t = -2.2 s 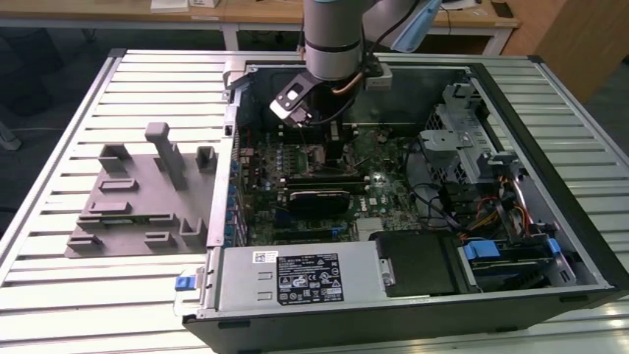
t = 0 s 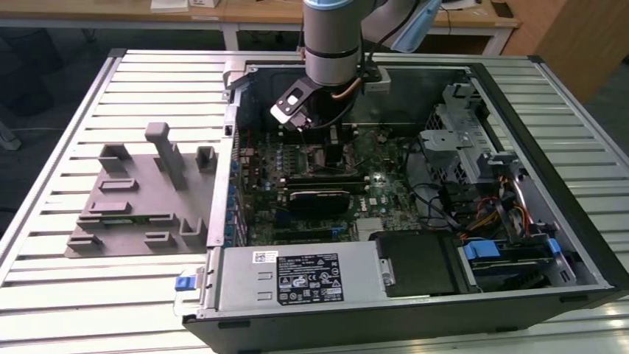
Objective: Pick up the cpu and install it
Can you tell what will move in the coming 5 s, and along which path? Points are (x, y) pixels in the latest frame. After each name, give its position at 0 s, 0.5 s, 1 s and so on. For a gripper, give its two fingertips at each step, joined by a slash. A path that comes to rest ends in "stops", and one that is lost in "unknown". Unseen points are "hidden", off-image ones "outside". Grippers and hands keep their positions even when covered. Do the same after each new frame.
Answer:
gripper: (329, 171)/(327, 155) (329, 172)/(327, 153) (329, 172)/(327, 153) (330, 170)/(327, 150) (330, 168)/(327, 148) (330, 167)/(327, 148) (330, 165)/(328, 152) (329, 162)/(328, 155) stops

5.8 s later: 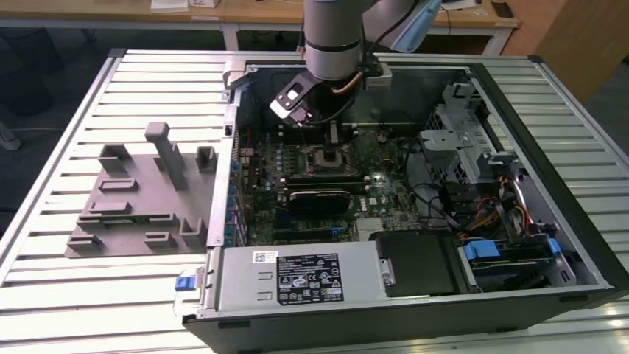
gripper: (328, 160)/(328, 160) (328, 162)/(328, 161) (328, 162)/(328, 162) (328, 162)/(328, 162) (329, 159)/(329, 159) (329, 154)/(329, 154) (330, 149)/(330, 149) (331, 144)/(331, 144) stops

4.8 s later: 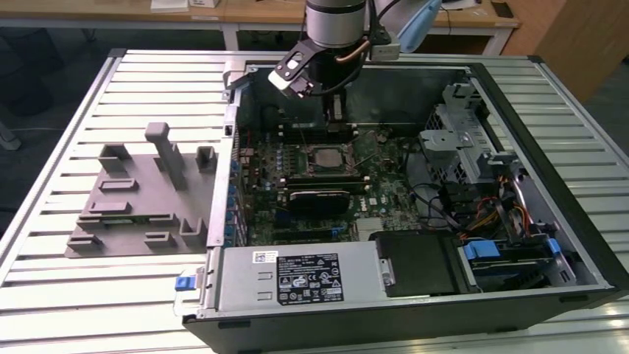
gripper: (331, 143)/(331, 143) (331, 142)/(331, 142) (332, 140)/(332, 140) (332, 138)/(332, 138) (332, 137)/(332, 137) (333, 137)/(333, 137) (337, 137)/(337, 137) (340, 137)/(340, 137) (345, 137)/(345, 137) (350, 137)/(350, 137) (355, 137)/(355, 137)

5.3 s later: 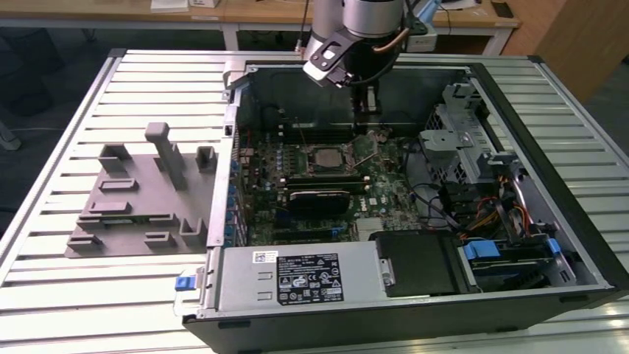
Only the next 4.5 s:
gripper: (358, 137)/(358, 137) (362, 137)/(362, 137) (366, 137)/(366, 137) (371, 137)/(371, 137) (376, 137)/(376, 136) (381, 137)/(381, 136) (382, 139)/(382, 138) (384, 141)/(384, 141) (385, 144)/(385, 144) (384, 147)/(384, 146)

